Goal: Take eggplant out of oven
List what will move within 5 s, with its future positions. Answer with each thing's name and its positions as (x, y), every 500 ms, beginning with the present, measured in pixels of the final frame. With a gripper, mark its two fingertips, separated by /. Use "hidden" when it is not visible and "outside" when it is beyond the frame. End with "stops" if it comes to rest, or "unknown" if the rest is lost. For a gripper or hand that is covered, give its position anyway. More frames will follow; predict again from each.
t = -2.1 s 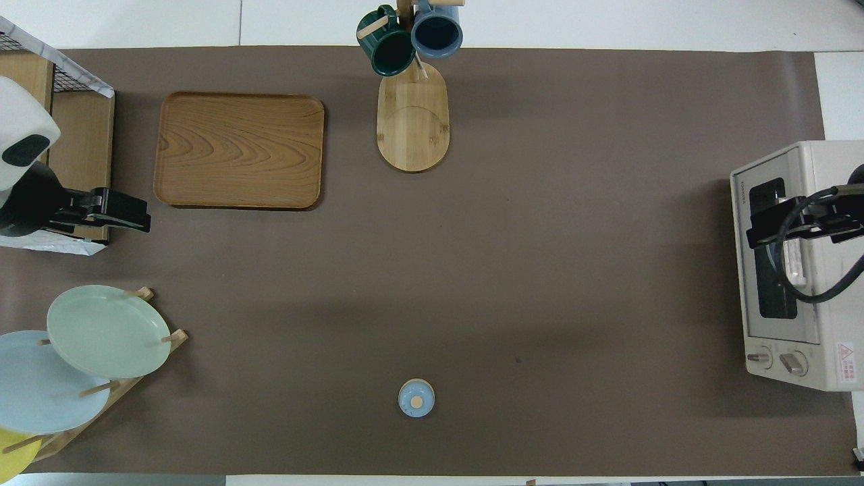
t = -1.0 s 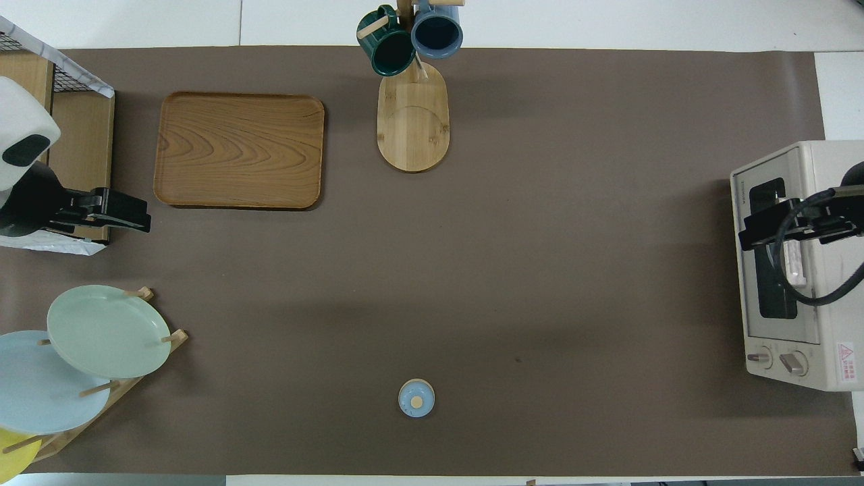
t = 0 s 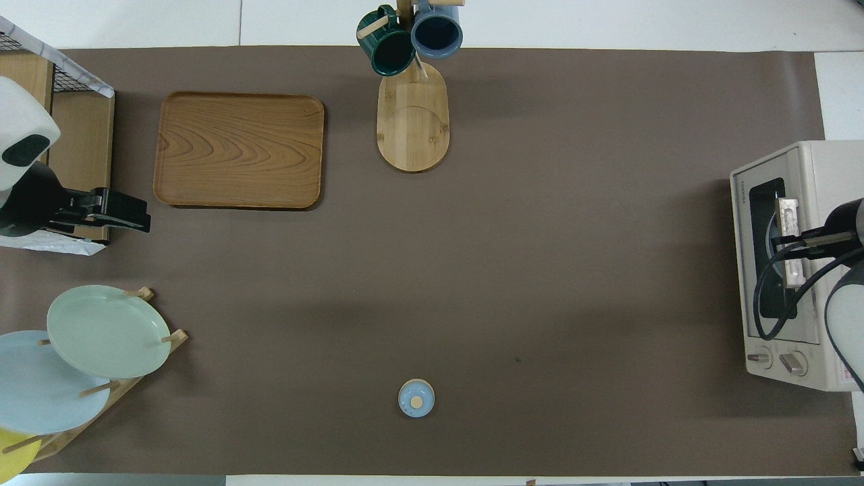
toaster oven door: (772, 248) (772, 248) (772, 248) (772, 248) (765, 248) (747, 249) (722, 251) (705, 253) (700, 254) stops
robot's right gripper: (786, 250)/(785, 250) (799, 262)/(799, 263) (805, 258)/(804, 258) (807, 255)/(806, 255) (788, 253)/(788, 253) (748, 254)/(747, 254) (690, 253)/(690, 254) (658, 255)/(657, 255) (648, 257)/(648, 257) (635, 262)/(634, 262) (662, 249)/(641, 249)

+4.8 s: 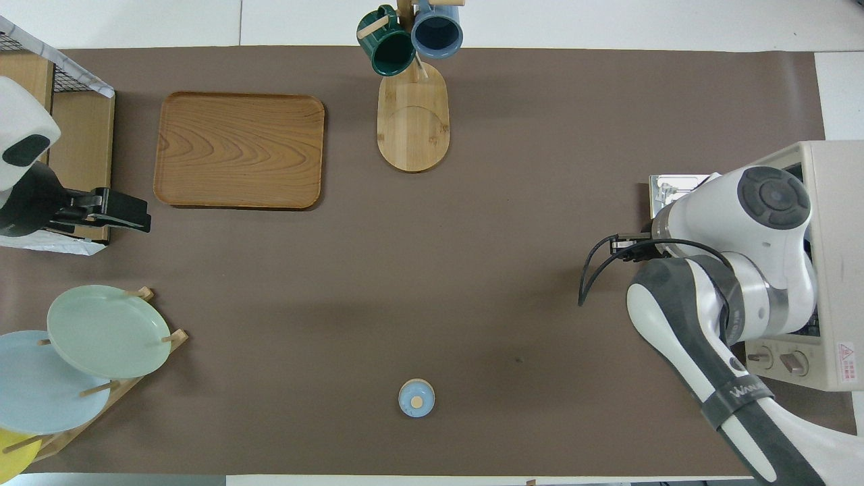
light blue plate: hidden hidden (761, 240) (761, 240) (761, 240) (766, 239) (769, 246) hidden (567, 255) (469, 270) (440, 272)
dark purple eggplant: hidden hidden (760, 227) (760, 227) (760, 227) (763, 227) (778, 229) hidden (589, 255) (492, 274) (460, 278)
robot's right gripper: (629, 258)/(625, 258) (717, 252)/(689, 253) (731, 265)/(710, 266) (731, 264)/(711, 267) (727, 263)/(709, 265) (727, 262)/(714, 264) (720, 261)/(718, 261) (639, 258)/(638, 258) (505, 264)/(503, 264) (410, 268)/(409, 268) (394, 273)/(392, 273)

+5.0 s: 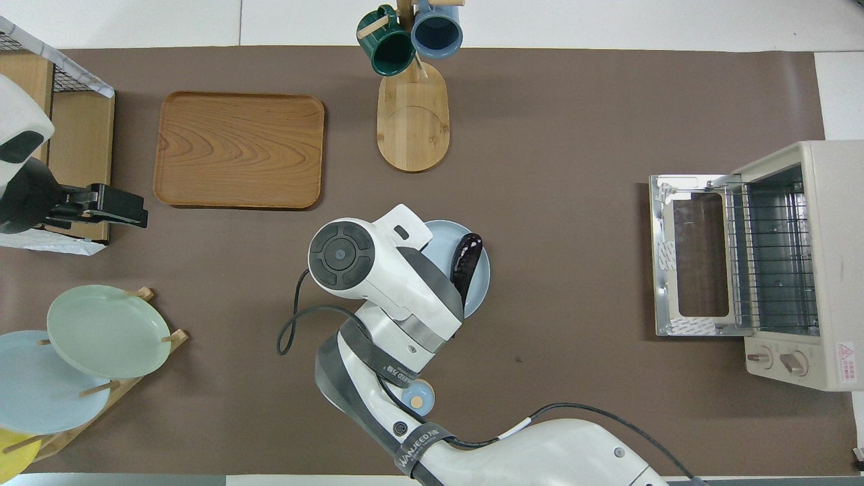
toaster oven door: (697, 255) (697, 255) (697, 255) (697, 255) (697, 255) (697, 255) (699, 254) (727, 252) (764, 249) (772, 248) (772, 248)
robot's left gripper: (138, 218)/(65, 220) (135, 211)/(62, 213) (136, 206)/(63, 208) (180, 204)/(110, 201) (305, 200)/(244, 195) (418, 225)/(365, 217) (474, 256)/(425, 246) (475, 274)/(428, 264) (474, 275)/(428, 267) (475, 279)/(435, 271) (464, 275)/(442, 271)
robot's right gripper: (394, 272)/(393, 272) (383, 272)/(377, 272) (417, 264)/(397, 263) (546, 235)/(546, 235) (619, 263)/(618, 263) (642, 267)/(641, 267) (650, 266)/(649, 266) (679, 261)/(679, 261) (767, 257)/(766, 257) (804, 268)/(804, 268) (805, 257)/(796, 258)

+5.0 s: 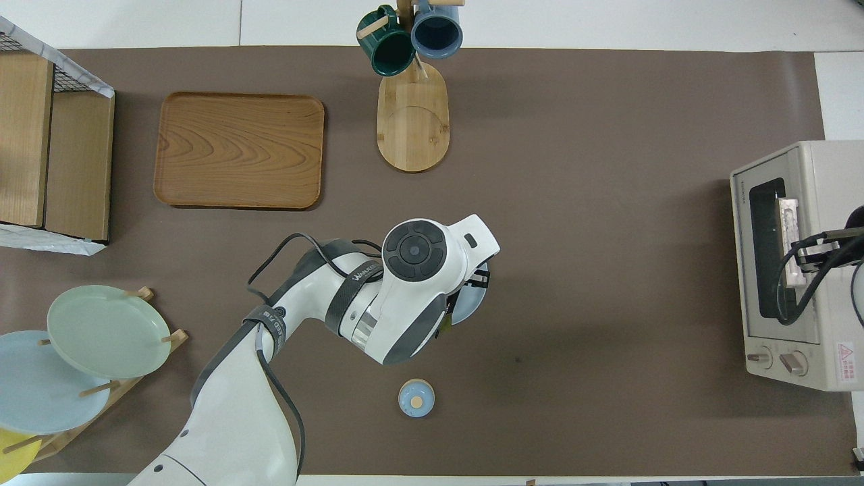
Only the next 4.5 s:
dark purple eggplant: (458, 279) (419, 258) (319, 201) (261, 158) (247, 147) (251, 149) (265, 153) stops
robot's left gripper: (463, 275)/(442, 271) (439, 255)/(417, 253) (320, 183)/(296, 184) (254, 145)/(231, 146) (257, 140)/(235, 141) (255, 138)/(212, 138) (193, 120)/(138, 126) (132, 175)/(62, 184) (149, 219)/(80, 226) (133, 218)/(60, 226)
robot's right gripper: (802, 255)/(794, 256) (825, 239)/(763, 245) (800, 240)/(728, 243) (819, 232)/(746, 232) (828, 210)/(756, 207) stops

